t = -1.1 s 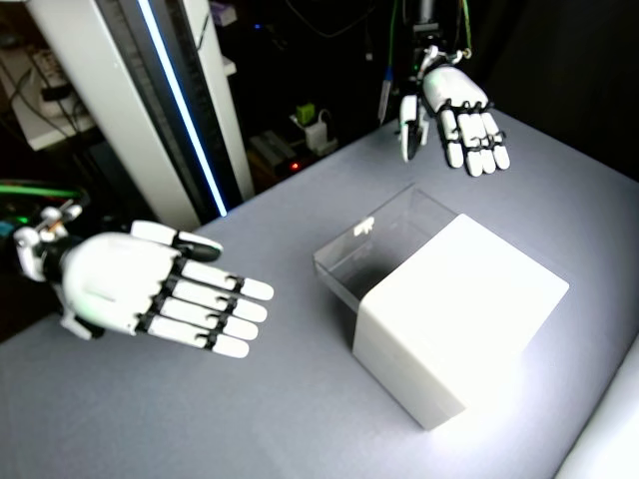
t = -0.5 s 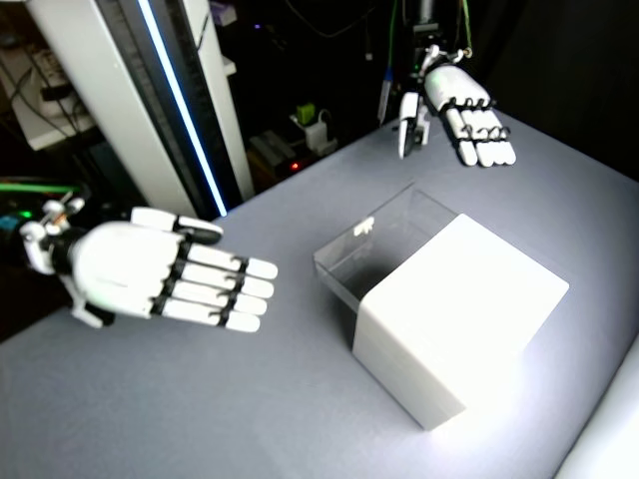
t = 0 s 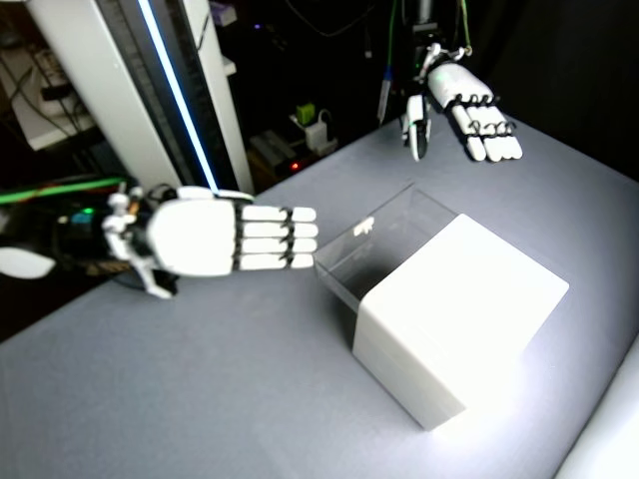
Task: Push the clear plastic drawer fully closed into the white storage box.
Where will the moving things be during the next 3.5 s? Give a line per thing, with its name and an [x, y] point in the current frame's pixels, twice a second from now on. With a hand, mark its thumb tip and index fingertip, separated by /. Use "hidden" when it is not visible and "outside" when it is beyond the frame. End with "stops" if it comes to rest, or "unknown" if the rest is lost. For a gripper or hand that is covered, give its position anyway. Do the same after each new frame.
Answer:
clear plastic drawer: [405, 273] [408, 275] [411, 277] [421, 285] [447, 307] [455, 313] stops
left robot hand: [253, 199]/[316, 214] [274, 191]/[340, 201] [296, 183]/[365, 188] [306, 188]/[377, 190] [323, 203]/[400, 213] [328, 219]/[405, 229] [298, 217]/[369, 229] [260, 211]/[323, 226]
right robot hand: [417, 160]/[479, 159] [419, 158]/[481, 157] [420, 157]/[482, 156] [423, 157]/[483, 156] [425, 159]/[483, 157] [425, 159]/[484, 155] [427, 156]/[486, 151] [429, 154]/[487, 146]

